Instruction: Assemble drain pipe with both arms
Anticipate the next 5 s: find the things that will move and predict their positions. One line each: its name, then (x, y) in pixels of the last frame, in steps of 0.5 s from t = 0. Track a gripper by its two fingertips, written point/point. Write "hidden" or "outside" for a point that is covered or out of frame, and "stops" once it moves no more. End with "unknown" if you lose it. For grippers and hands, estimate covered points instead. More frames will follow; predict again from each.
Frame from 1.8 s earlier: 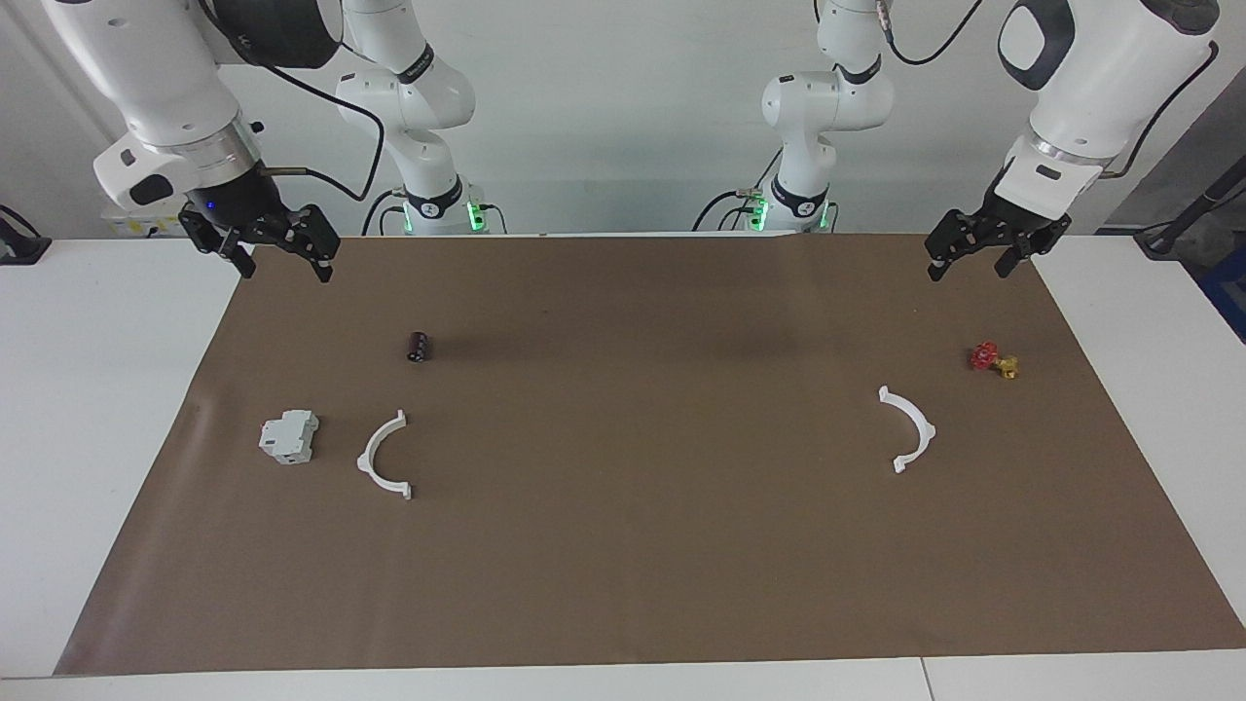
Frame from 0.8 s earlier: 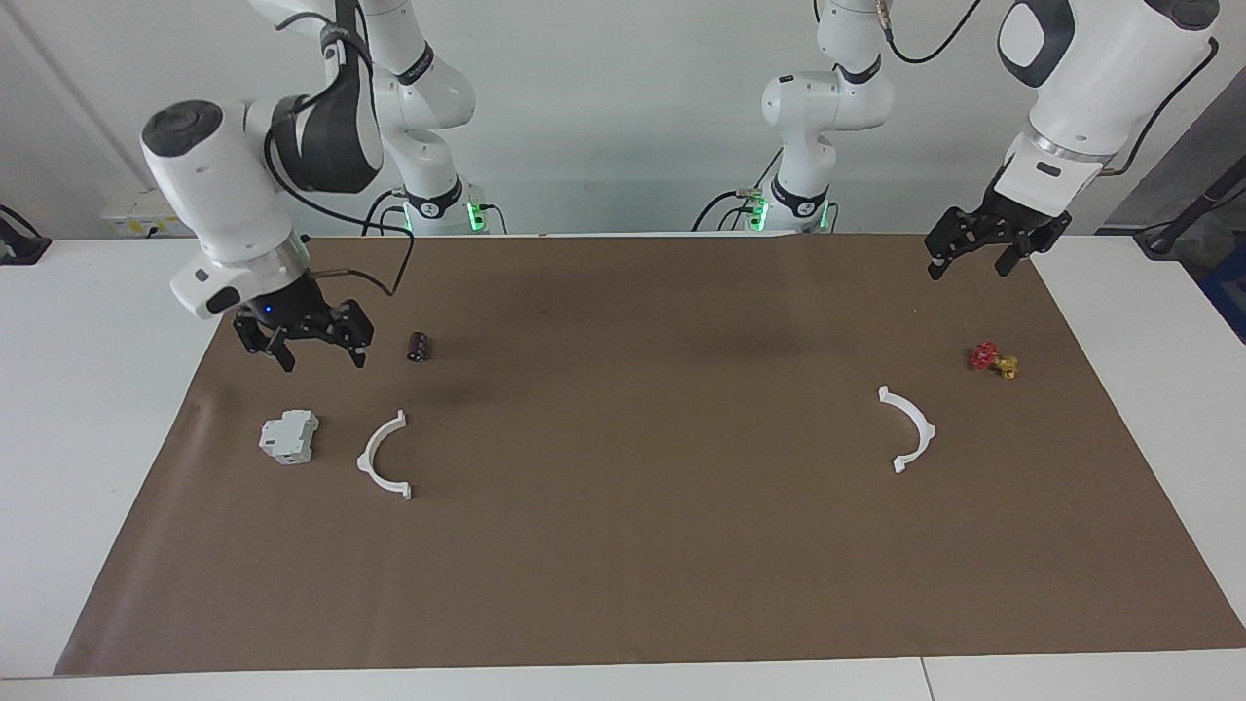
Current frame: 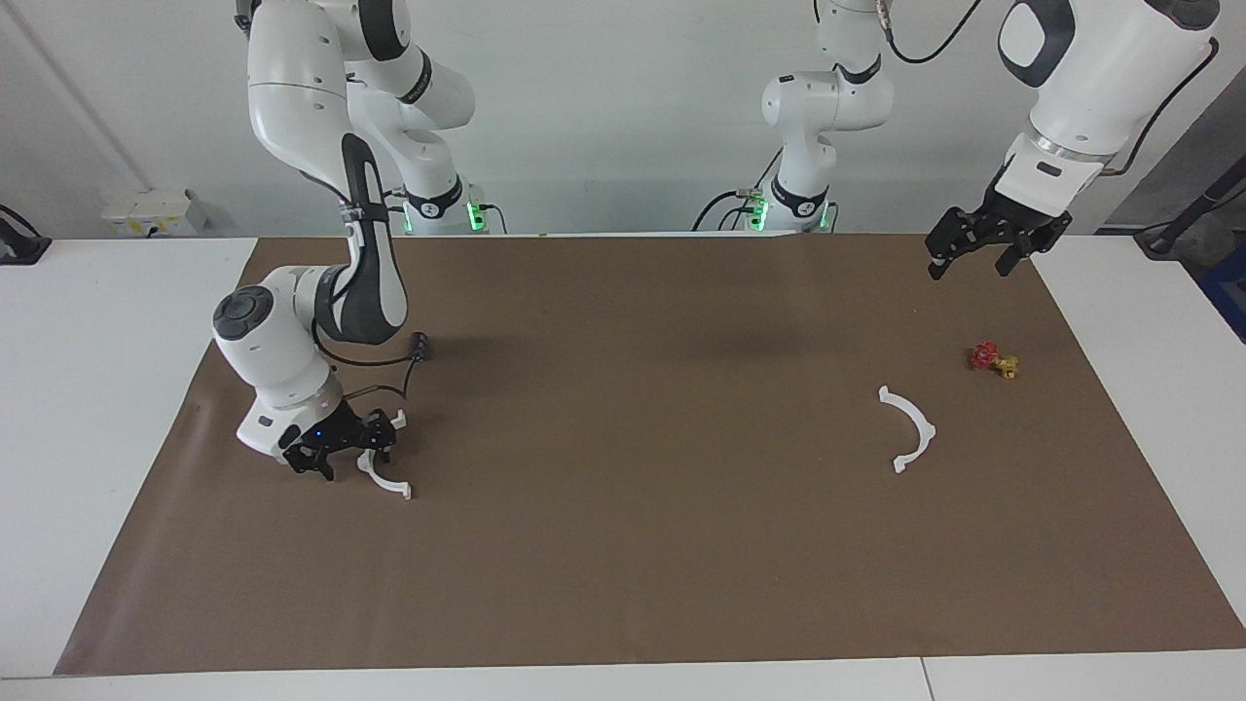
white half-ring pipe clamp: (384, 454) (390, 453) (470, 445) (550, 436) (608, 425) stops
robot's left gripper: (943, 272)/(1005, 267) (943, 272)/(1005, 267) (943, 272)/(1005, 268) (942, 272)/(1005, 268) (941, 272)/(1004, 268) (939, 272)/(1002, 268) (940, 272)/(1002, 268) (940, 272)/(1003, 268) (940, 272)/(1003, 268) (945, 274)/(1007, 270) (926, 336)/(979, 325)
robot's right gripper: (331, 476)/(382, 460) (351, 476)/(367, 470) (380, 470)/(393, 466) (538, 444)/(551, 442) (587, 434)/(598, 432) (587, 431)/(598, 429) (588, 430)/(601, 428) (566, 425)/(611, 419) (388, 388)/(453, 392) (269, 311)/(338, 319) (246, 285)/(317, 292)

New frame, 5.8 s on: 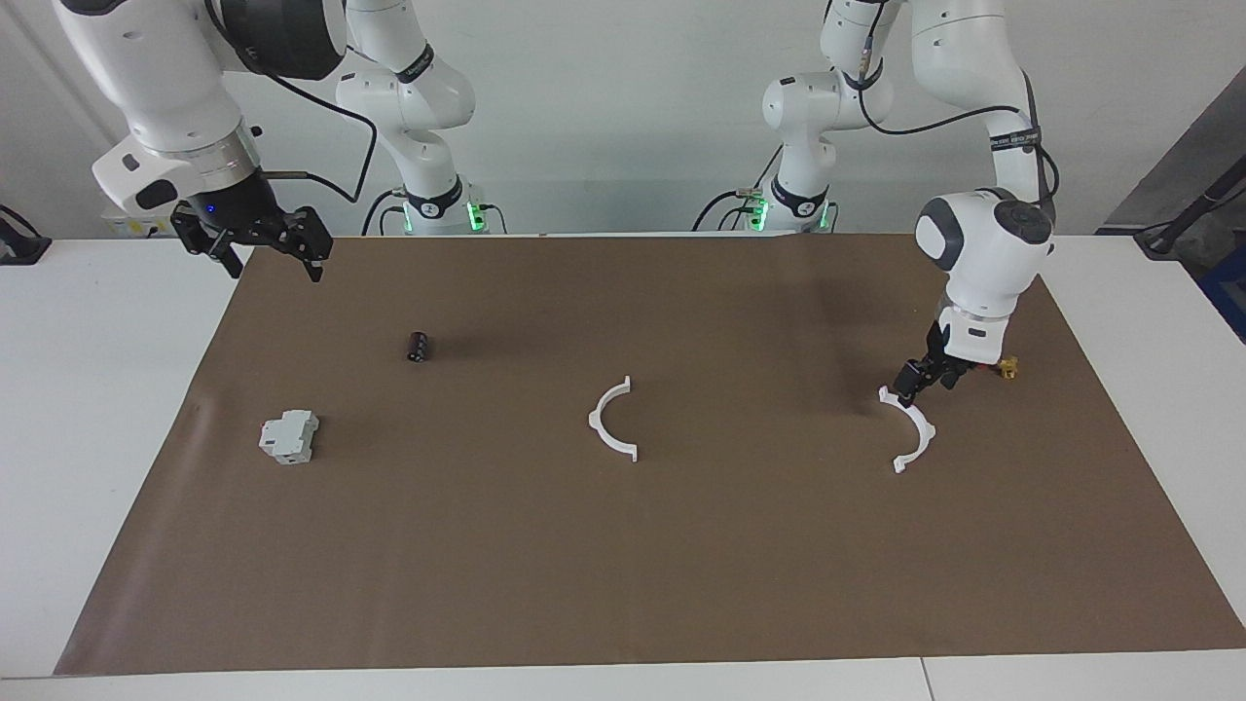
white half-ring pipe clamp: (909, 428) (909, 428) (909, 428) (902, 431) (851, 433) (740, 419) (687, 411) (669, 414) (658, 413) stops
robot's left gripper: (911, 404)/(950, 386) (906, 417)/(944, 399) (906, 420)/(938, 405) (917, 416)/(920, 415) (866, 423)/(868, 422) (737, 397)/(740, 395) (675, 397)/(678, 395) (674, 400)/(677, 398) (659, 395)/(662, 393) stops

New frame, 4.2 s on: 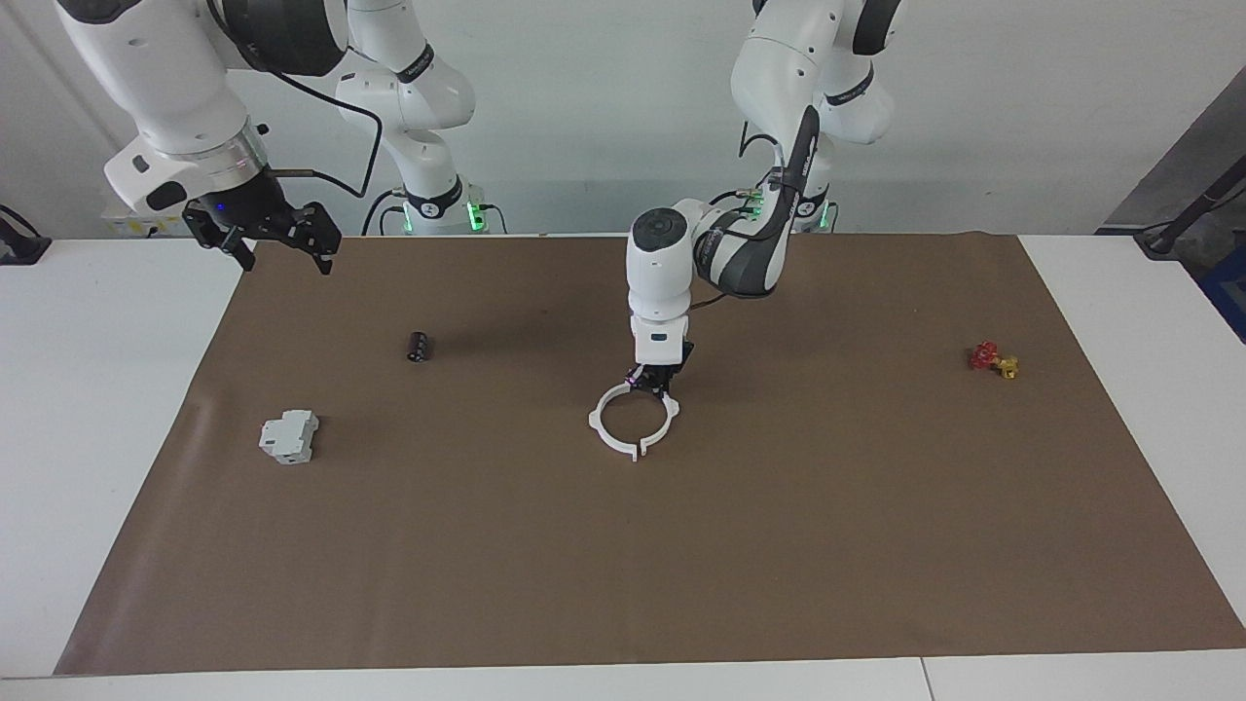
robot's left gripper: (658, 397)/(661, 394) (656, 399)/(658, 397) (655, 401)/(660, 397) (641, 409)/(676, 382) (661, 410)/(701, 383) (817, 361)/(870, 337) (940, 284)/(1002, 272) (937, 265)/(1000, 255) (965, 257)/(1029, 248) stops

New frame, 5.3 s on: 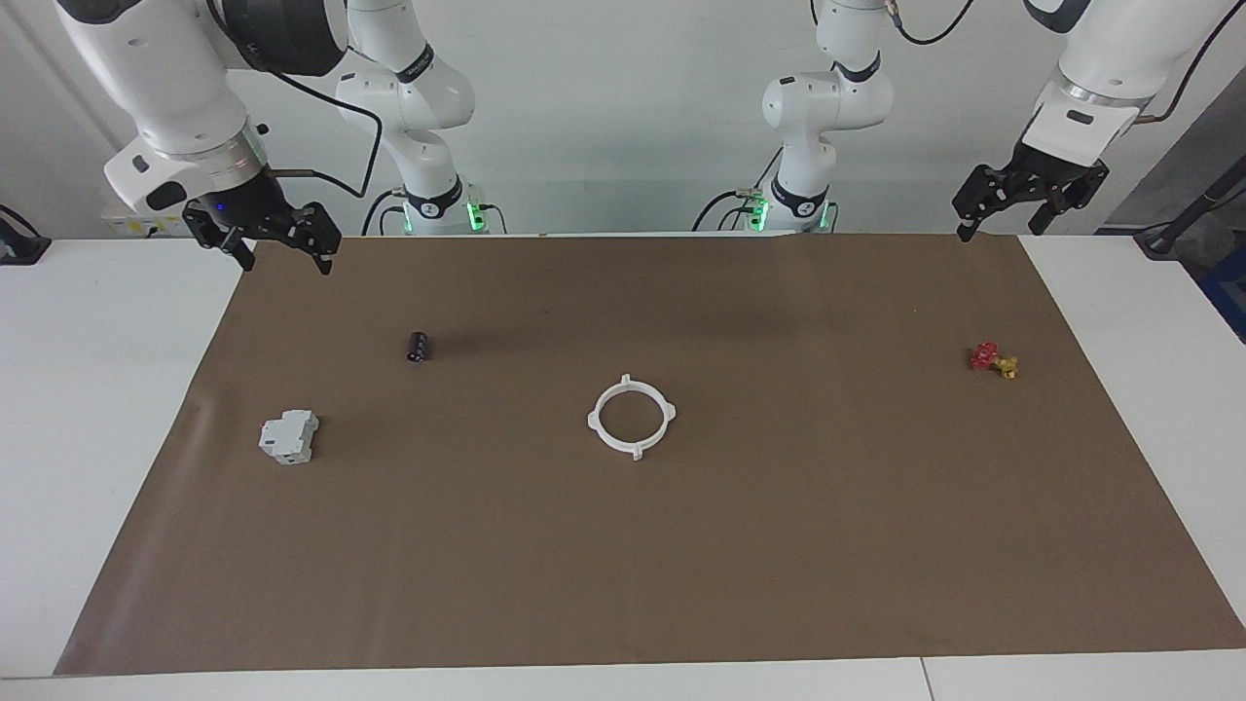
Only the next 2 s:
robot's left gripper: (972, 234)/(1039, 227) (952, 232)/(1021, 227) (949, 234)/(1017, 229) (938, 258)/(1002, 253) (934, 256)/(1000, 251)

